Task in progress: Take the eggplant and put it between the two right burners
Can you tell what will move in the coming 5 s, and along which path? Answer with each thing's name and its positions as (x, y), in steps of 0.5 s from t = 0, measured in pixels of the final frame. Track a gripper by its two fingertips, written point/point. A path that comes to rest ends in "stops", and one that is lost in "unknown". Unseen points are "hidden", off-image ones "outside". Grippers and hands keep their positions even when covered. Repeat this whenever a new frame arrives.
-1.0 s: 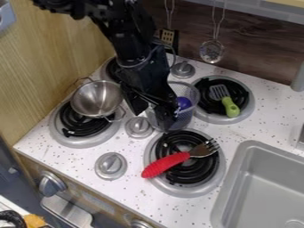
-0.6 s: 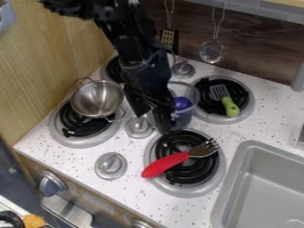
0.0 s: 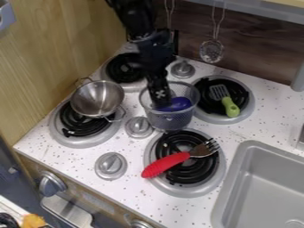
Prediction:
purple toy eggplant: (173, 105) (173, 105) (173, 105) (173, 105) (173, 105) (172, 104) (173, 104) (174, 104) (174, 102) (174, 94) (156, 82)
black robot gripper: (163, 108)/(159, 97) (166, 98)/(163, 87) (167, 101)/(168, 90) (167, 108)/(168, 97) (164, 112)/(166, 101) (164, 114)/(167, 103) (165, 114)/(167, 103) (165, 113)/(168, 103) (164, 112)/(166, 101) (164, 103)/(164, 93) (149, 92)/(146, 83)

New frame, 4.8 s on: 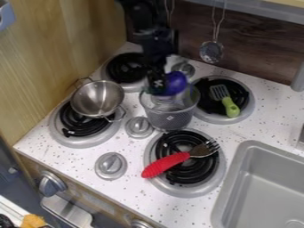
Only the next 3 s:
purple toy eggplant: (167, 84) (139, 80) (111, 75) (99, 83) (94, 87) (96, 95) (100, 102)
black robot gripper: (159, 94)/(157, 84) (134, 90)/(128, 81) (109, 86)/(99, 78) (98, 92)/(88, 84) (94, 95)/(83, 88) (95, 99)/(82, 90) (96, 102)/(81, 93)

